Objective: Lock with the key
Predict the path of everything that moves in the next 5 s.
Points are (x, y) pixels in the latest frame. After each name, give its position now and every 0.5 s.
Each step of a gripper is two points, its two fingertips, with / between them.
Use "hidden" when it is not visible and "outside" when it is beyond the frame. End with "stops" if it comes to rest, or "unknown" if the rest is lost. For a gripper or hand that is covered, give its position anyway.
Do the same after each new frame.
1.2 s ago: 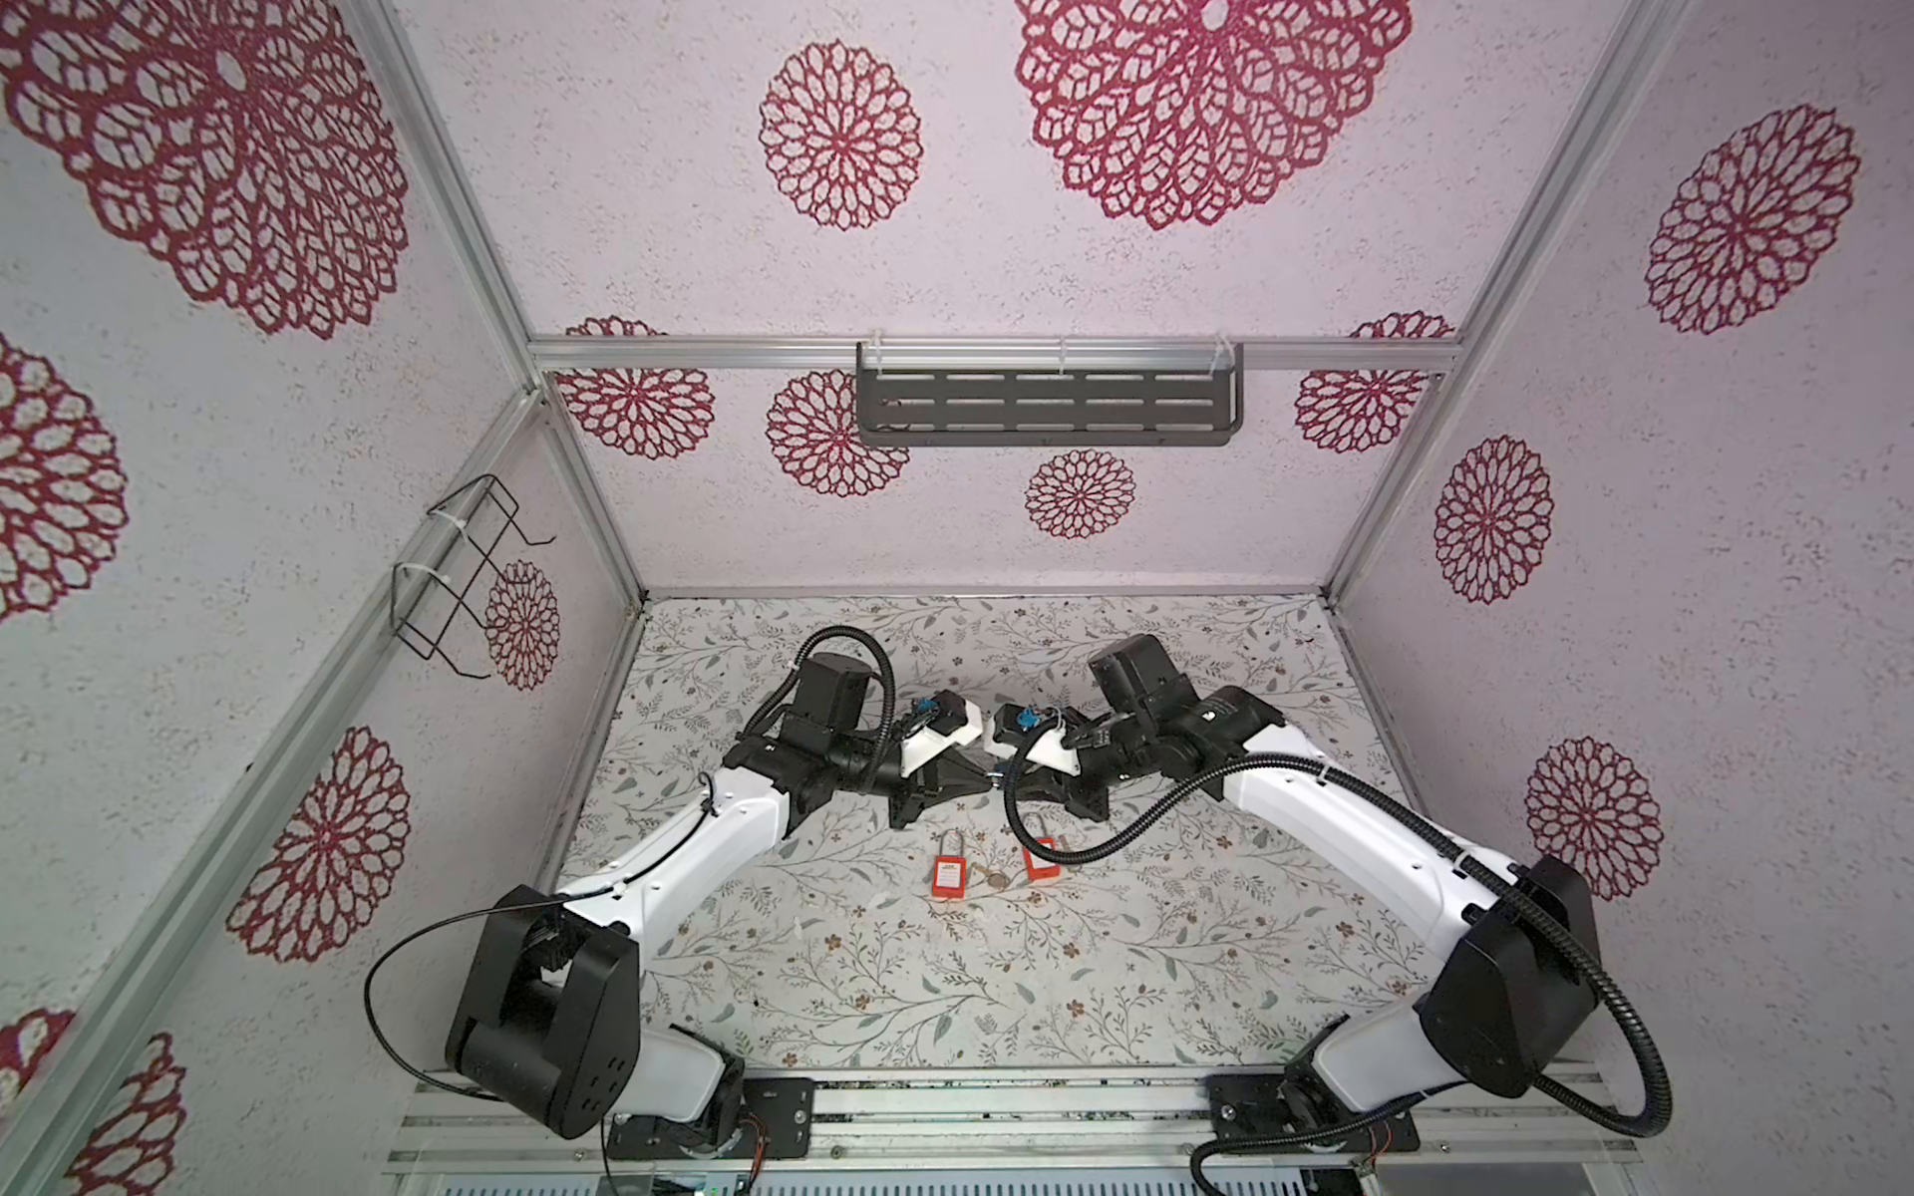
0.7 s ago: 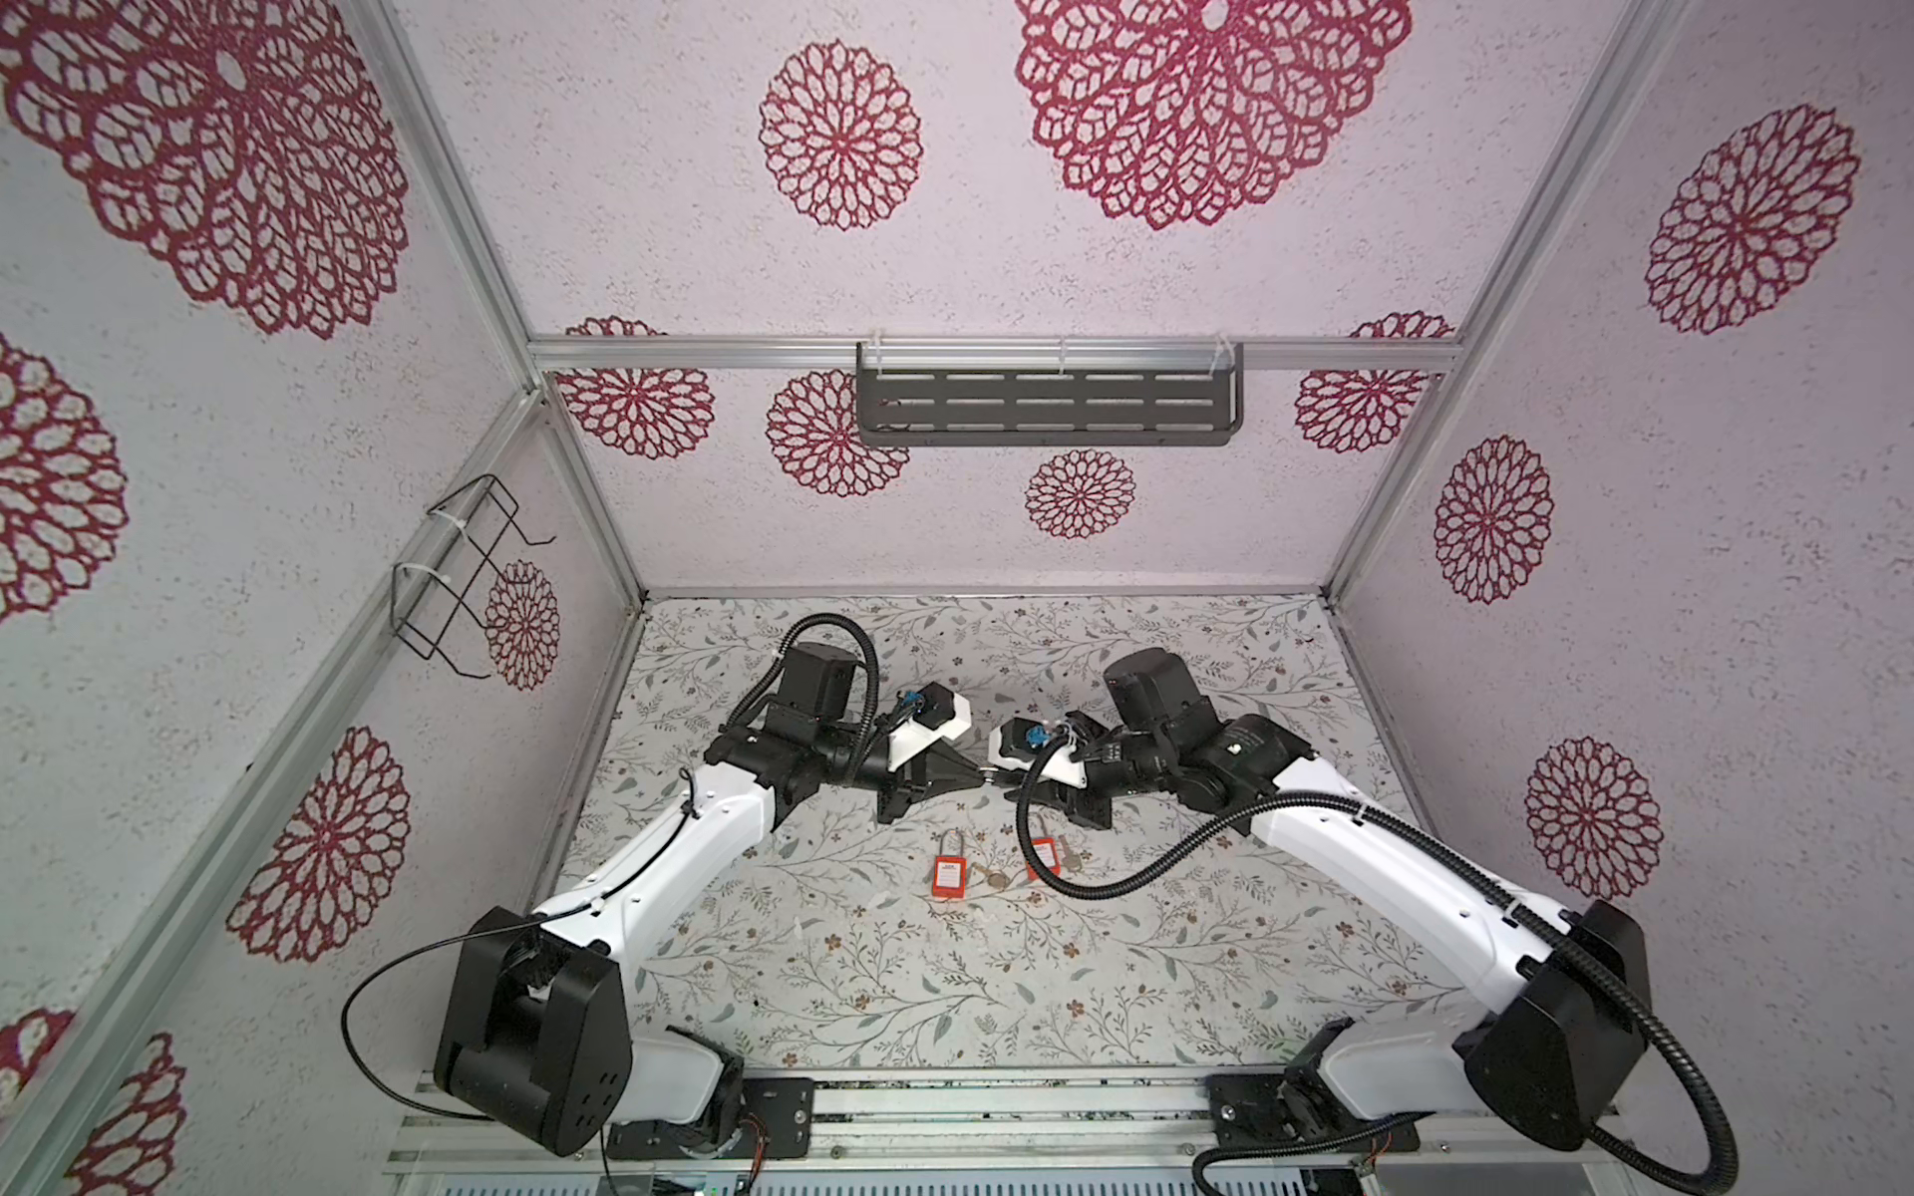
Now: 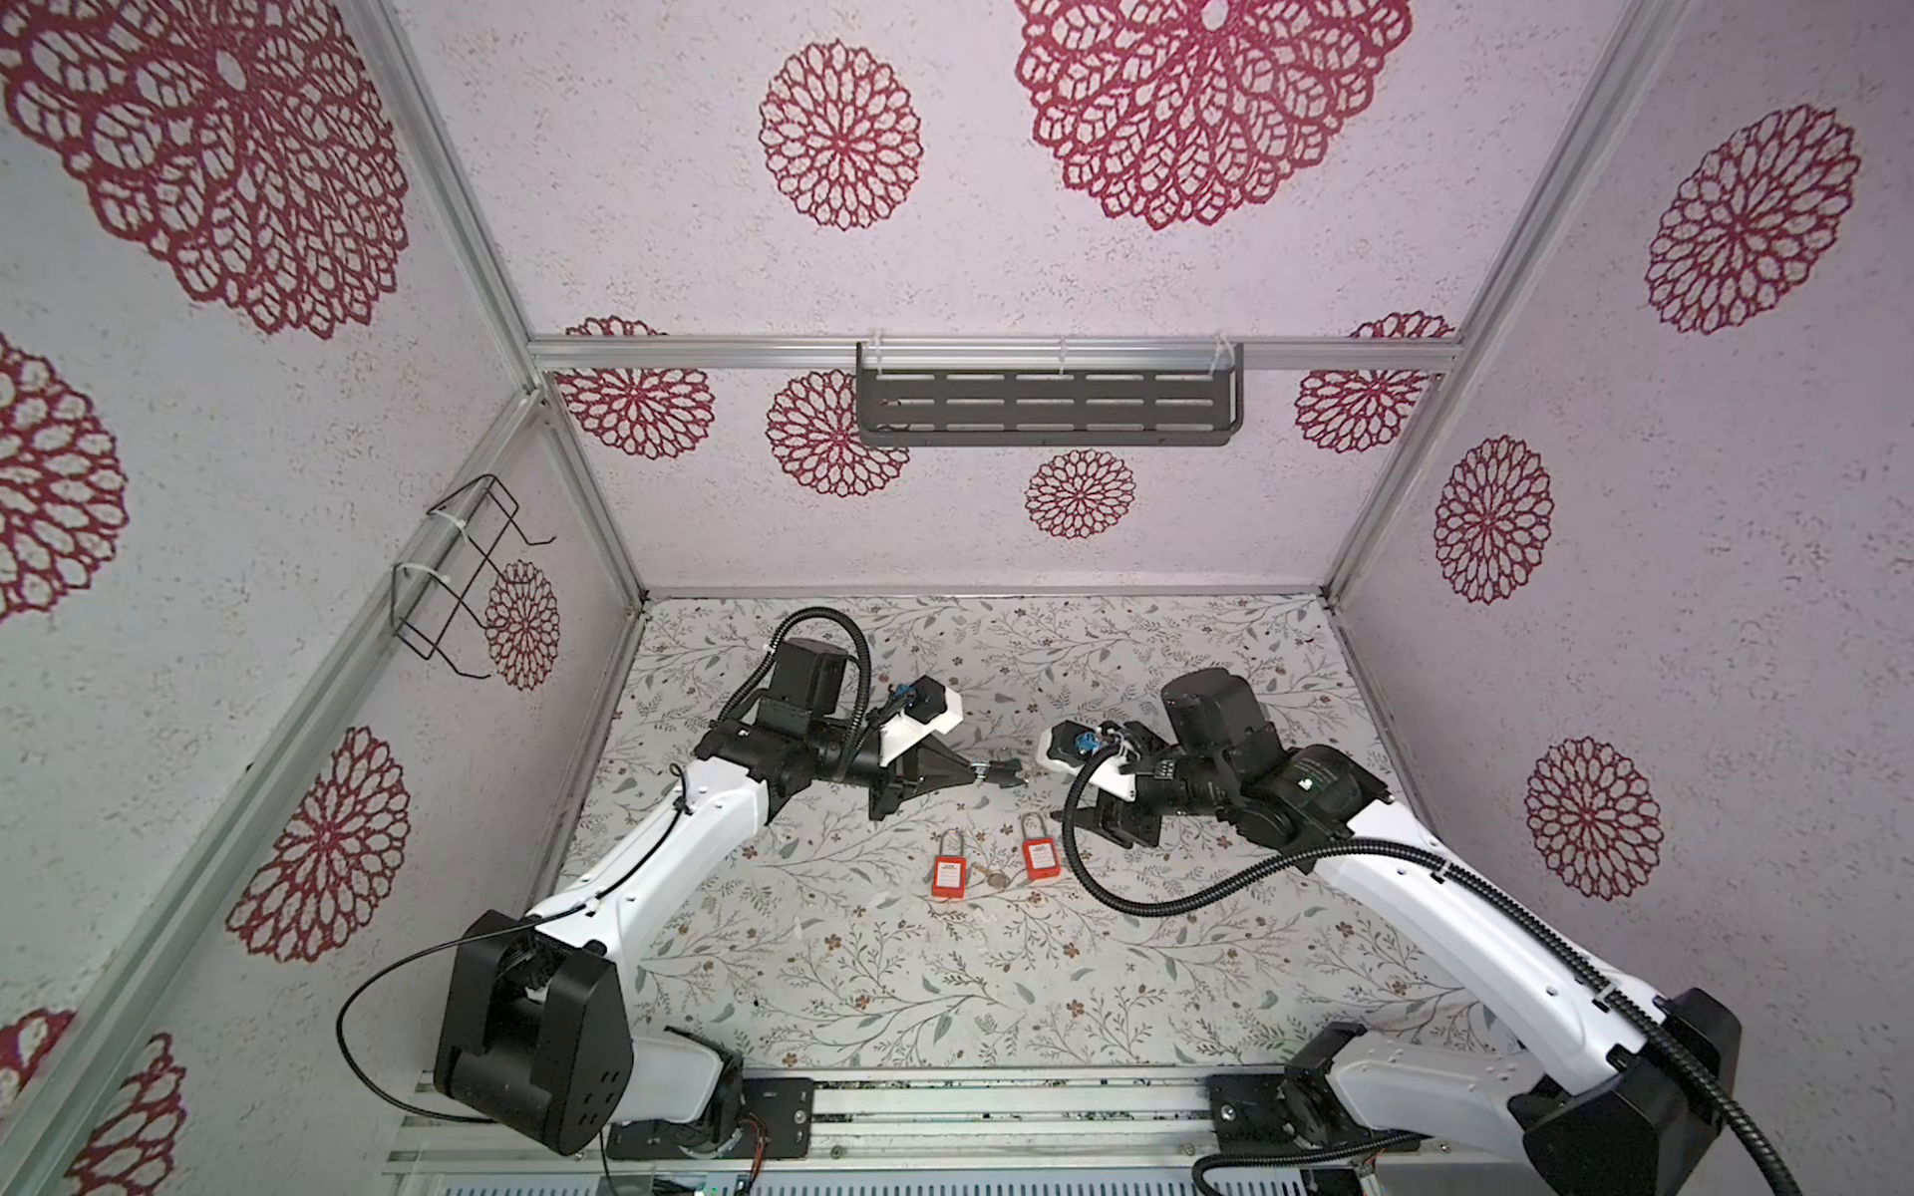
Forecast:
small black padlock: (999, 771) (999, 774) (993, 786) (996, 789) (996, 792) (991, 794) (979, 803) (950, 830) (904, 855) (856, 876) (855, 883)
robot's left gripper: (972, 771)/(972, 775) (970, 775)/(970, 779) (971, 786)/(972, 789) (974, 789)/(974, 793) (973, 790)/(973, 794) (971, 791)/(971, 794) (960, 794)/(960, 798) (933, 822)/(933, 825) (873, 855)/(873, 859) (839, 871)/(839, 874) (842, 881)/(842, 884)
robot's right gripper: (1056, 814)/(1066, 760) (1055, 805)/(1062, 768) (1032, 790)/(1034, 772) (1026, 791)/(1027, 784) (1027, 796)/(1027, 795) (1030, 799)/(1030, 798) (1054, 808)/(1054, 807) (1057, 816)/(1057, 815) (1022, 830)/(1022, 829) (1013, 841)/(1014, 841) (1012, 849)/(1012, 848)

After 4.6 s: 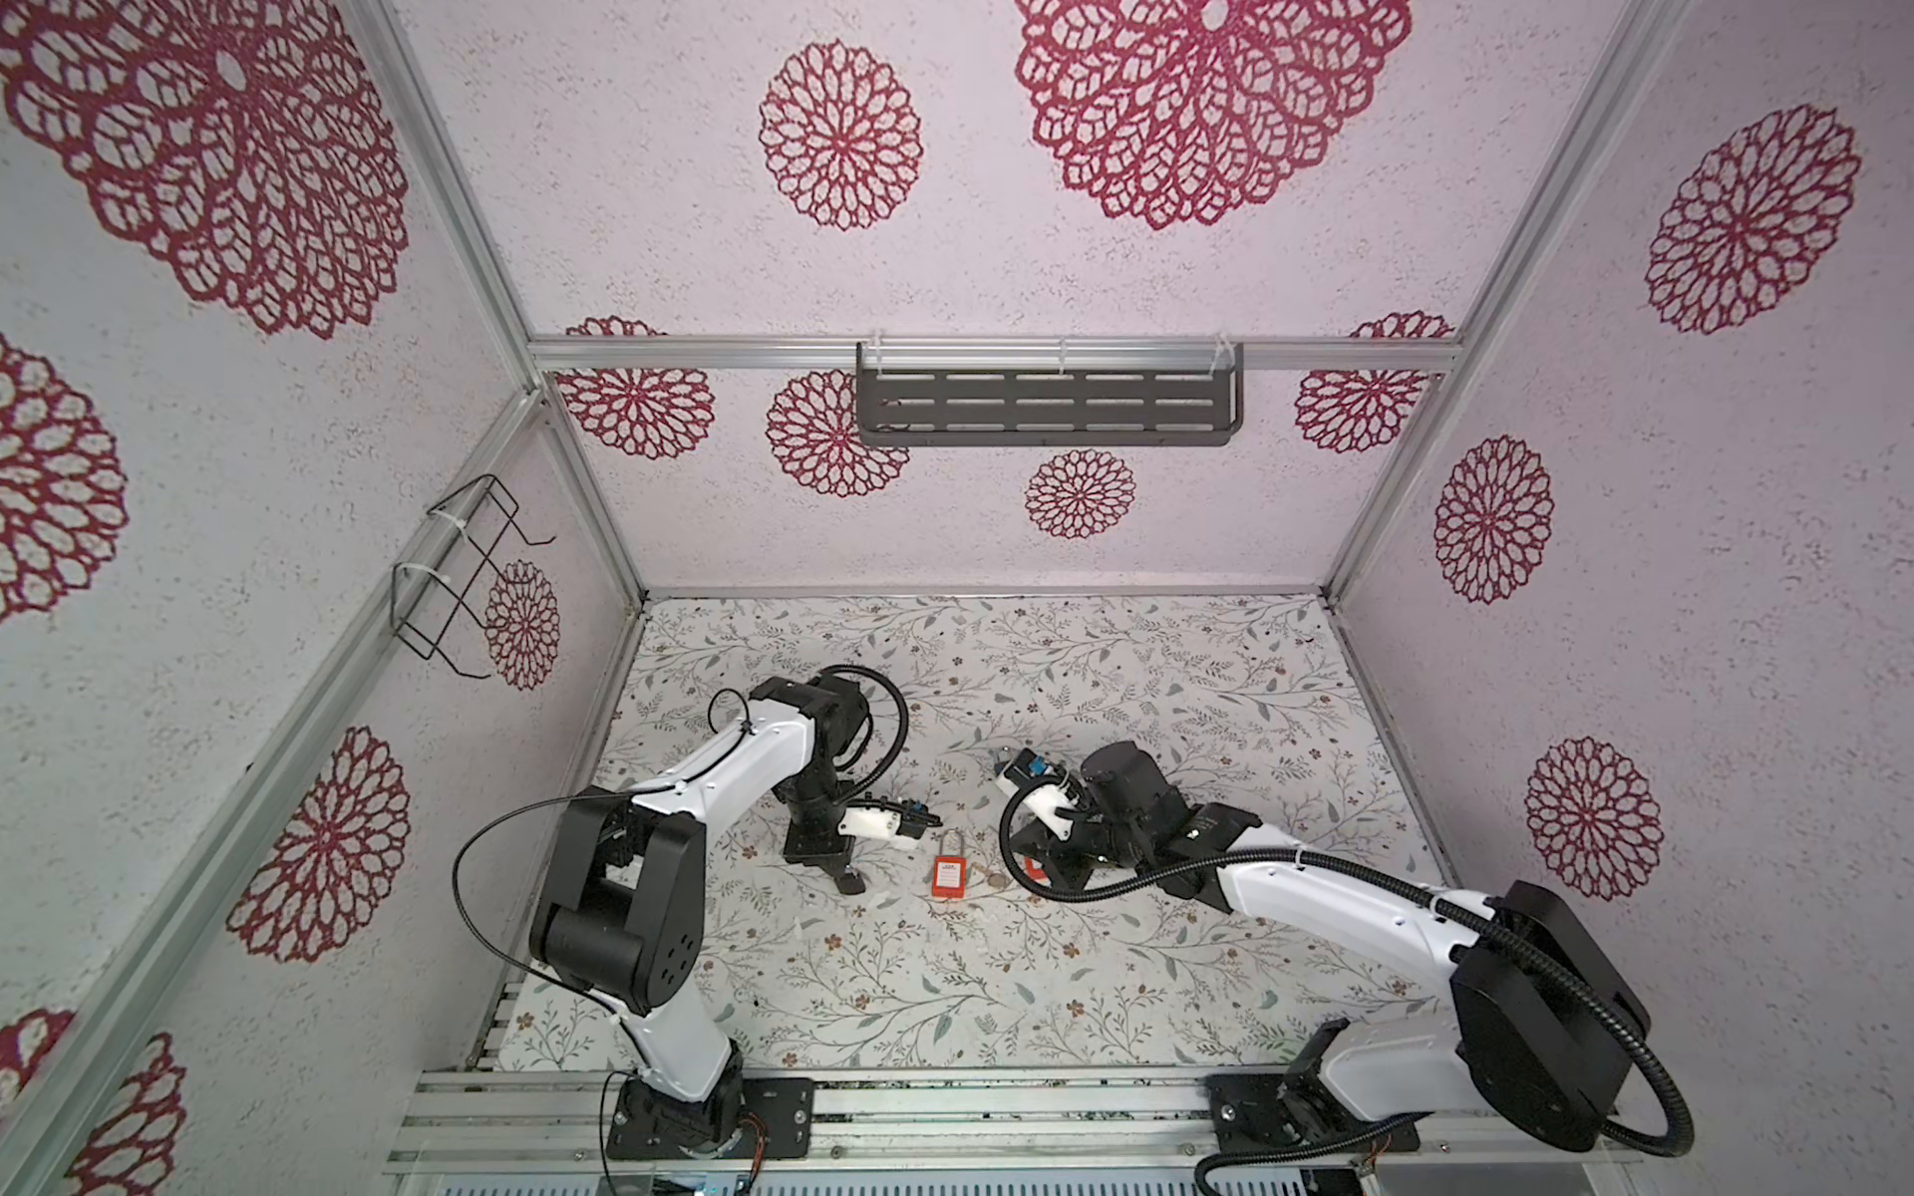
robot's left gripper: (838, 873)/(837, 876) (843, 882)/(843, 885) (855, 866)/(854, 874) (864, 853)/(863, 863) (858, 786)/(876, 843) (759, 703)/(828, 733) (730, 693)/(806, 697) (736, 695)/(811, 696) (722, 698)/(799, 698) (664, 753)/(741, 741) (660, 768)/(732, 752)
robot's right gripper: (1014, 843)/(1014, 842) (1012, 851)/(1012, 850) (1009, 854)/(1010, 854) (1009, 856)/(1010, 855) (988, 854)/(988, 853) (918, 872)/(918, 872) (911, 877)/(912, 876) (902, 870)/(904, 869) (886, 862)/(912, 838) (1116, 750)/(1189, 729) (1219, 793)/(1292, 796)

